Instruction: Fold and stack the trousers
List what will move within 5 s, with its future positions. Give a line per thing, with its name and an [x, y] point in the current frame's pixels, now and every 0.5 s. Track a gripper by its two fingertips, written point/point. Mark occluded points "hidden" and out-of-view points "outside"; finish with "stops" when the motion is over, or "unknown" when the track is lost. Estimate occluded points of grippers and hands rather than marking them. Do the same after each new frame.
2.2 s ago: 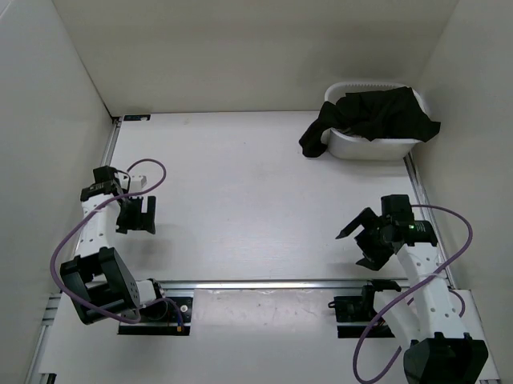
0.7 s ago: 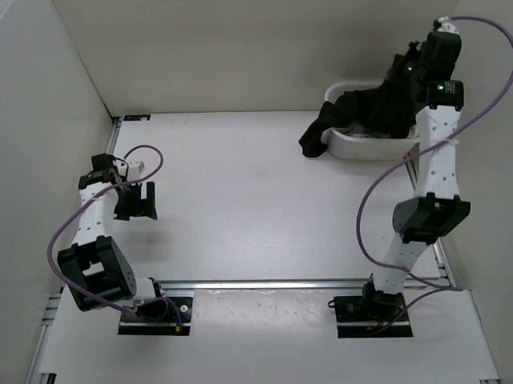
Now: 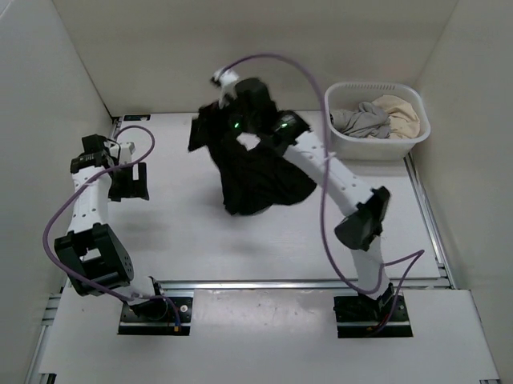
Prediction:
black trousers: [252, 171] [245, 180] [243, 182] [241, 184] [242, 188] [246, 191] [248, 189] [261, 188] [269, 202] [263, 213] [261, 212]
robot's left gripper: [123, 200]/[148, 197] [144, 185]/[167, 189] [173, 201]/[190, 209] [154, 212]/[157, 212] [130, 187]/[149, 189] [203, 179]/[217, 189] [194, 188]/[194, 188] [106, 135]/[106, 135] [115, 212]/[115, 212] [108, 219]/[108, 219] [109, 218]/[109, 218]
robot's right gripper: [196, 137]/[217, 126] [311, 150]/[334, 155] [307, 181]/[328, 190] [317, 186]/[317, 186] [338, 199]/[338, 199] [339, 210]/[339, 210] [339, 208]/[339, 208] [402, 165]/[402, 165] [403, 199]/[403, 199] [383, 161]/[399, 177] [366, 241]/[373, 249]

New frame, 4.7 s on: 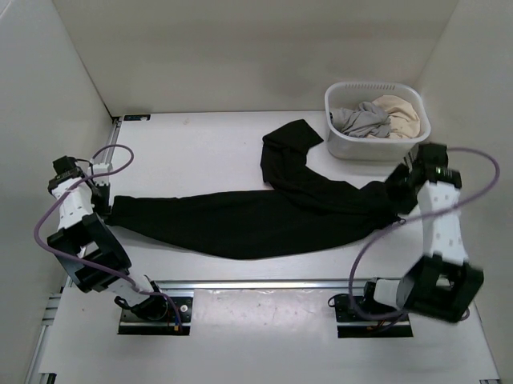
black trousers: [261, 212] [261, 212] [266, 205] [276, 200] [269, 216] [269, 218] [280, 203] [278, 216] [269, 228] stops
robot's left gripper: [108, 218]/[108, 218] [110, 218]/[110, 218] [107, 220]/[107, 220] [101, 214]/[101, 214] [104, 213]/[104, 213] [108, 219]/[108, 219] [102, 213]/[102, 213] [108, 225]/[108, 225] [105, 259]/[105, 259] [78, 228]/[100, 229] [116, 233]/[131, 234]
robot's right gripper: [377, 196]/[390, 208] [362, 228]/[375, 245] [373, 220]/[373, 220] [390, 216]/[394, 219] [376, 214]/[397, 230] [375, 237]/[388, 257] [386, 238]/[386, 238] [391, 245]/[391, 245] [389, 269]/[389, 269] [400, 246]/[413, 271] [382, 247]/[399, 270]

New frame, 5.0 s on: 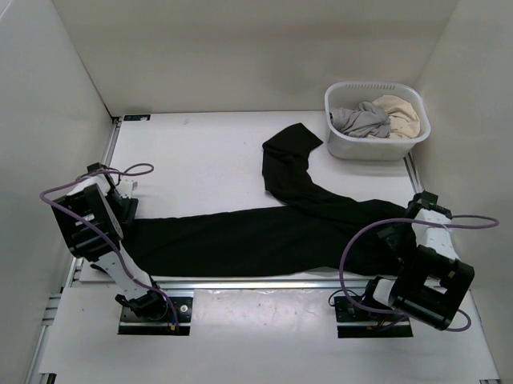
black trousers: [268, 230] [267, 231] [267, 231] [267, 231] [266, 231] [257, 232] [255, 230] [255, 230] [257, 226] [240, 222] [240, 223]
robot's left gripper: [115, 232]/[130, 233] [108, 214]/[126, 213] [213, 112]/[230, 126] [260, 155]/[273, 168] [276, 175]/[276, 175] [219, 183]/[227, 189] [242, 128]/[256, 138] [249, 150]/[249, 150] [169, 115]/[169, 115] [163, 188]/[163, 188] [158, 190]/[161, 190]
robot's right gripper: [381, 250]/[398, 273] [385, 247]/[403, 268] [399, 215]/[418, 238] [401, 201]/[421, 221] [398, 213]/[404, 218] [398, 203]/[398, 203] [385, 201]/[385, 201] [383, 207]/[383, 207] [410, 196]/[410, 196] [395, 212]/[395, 212] [380, 214]/[396, 225]

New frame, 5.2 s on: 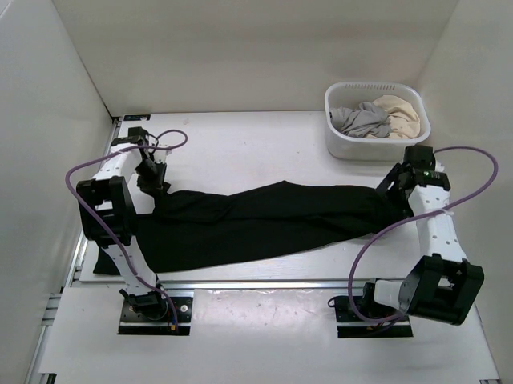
robot's left gripper: [159, 198]/[162, 198] [146, 190]/[159, 191] [133, 213]/[148, 215] [136, 209]/[152, 213] [144, 197]/[144, 197] [139, 198]/[159, 200] [157, 201]/[157, 201] [151, 167]/[151, 167] [149, 157]/[168, 156] [140, 177]/[160, 176] [149, 180]/[149, 180]
robot's right gripper: [383, 197]/[405, 214] [379, 221]/[398, 239] [381, 223]/[395, 235] [382, 222]/[395, 234] [393, 225]/[393, 225] [402, 222]/[402, 222] [400, 224]/[400, 224] [401, 225]/[401, 225] [399, 202]/[399, 202] stops

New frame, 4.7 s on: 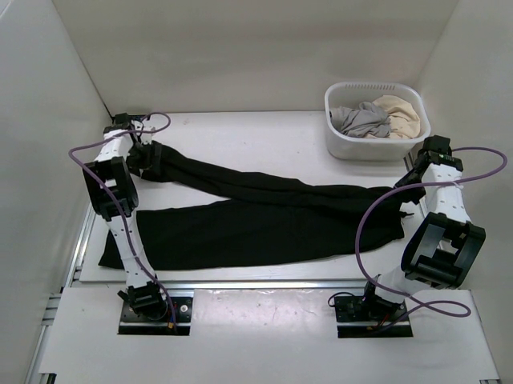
black trousers: [246, 218] [245, 219] [243, 222] [243, 223] [243, 223] [245, 220] [248, 216] [252, 213] [251, 215] [250, 211] [252, 202]
robot's left gripper: [143, 176]/[161, 175] [135, 194]/[135, 194] [113, 184]/[133, 185] [132, 181]/[149, 179] [141, 181]/[141, 181] [131, 159]/[131, 159] [124, 168]/[124, 168] [121, 168]/[121, 168] [125, 173]/[125, 173] [124, 155]/[132, 153] [113, 184]/[134, 185]
robot's right gripper: [398, 200]/[398, 200] [401, 203]/[401, 203] [392, 217]/[392, 217] [390, 218]/[390, 218] [381, 218]/[396, 231] [392, 199]/[412, 218] [399, 221]/[399, 221] [418, 193]/[418, 193] [407, 200]/[408, 201] [396, 167]/[403, 177] [390, 178]/[405, 191]

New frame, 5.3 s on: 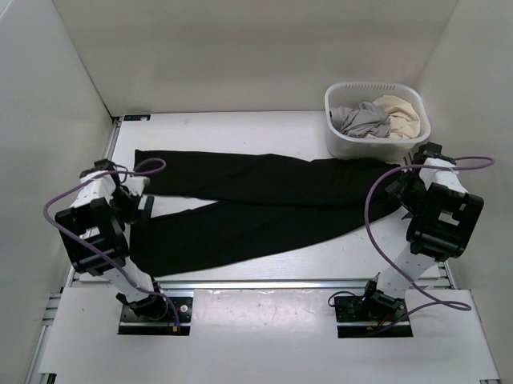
black trousers: [252, 202] [252, 202] [249, 214] [244, 229] stops
robot's left gripper: [127, 229]/[148, 231] [140, 238]/[143, 238] [123, 241]/[123, 241] [96, 215]/[115, 217] [123, 149]/[141, 149] [143, 158]/[155, 157] [141, 161]/[151, 161] [147, 166]/[147, 166] [137, 159]/[137, 159] [135, 166]/[135, 166] [135, 168]/[135, 168]
robot's right gripper: [387, 203]/[403, 217] [388, 209]/[388, 209] [386, 253]/[386, 253] [392, 254]/[403, 272] [405, 223]/[420, 241] [402, 223]/[418, 240] [394, 220]/[411, 239] [386, 228]/[394, 235] [407, 204]/[407, 204] [387, 224]/[400, 235] [389, 230]/[389, 230]

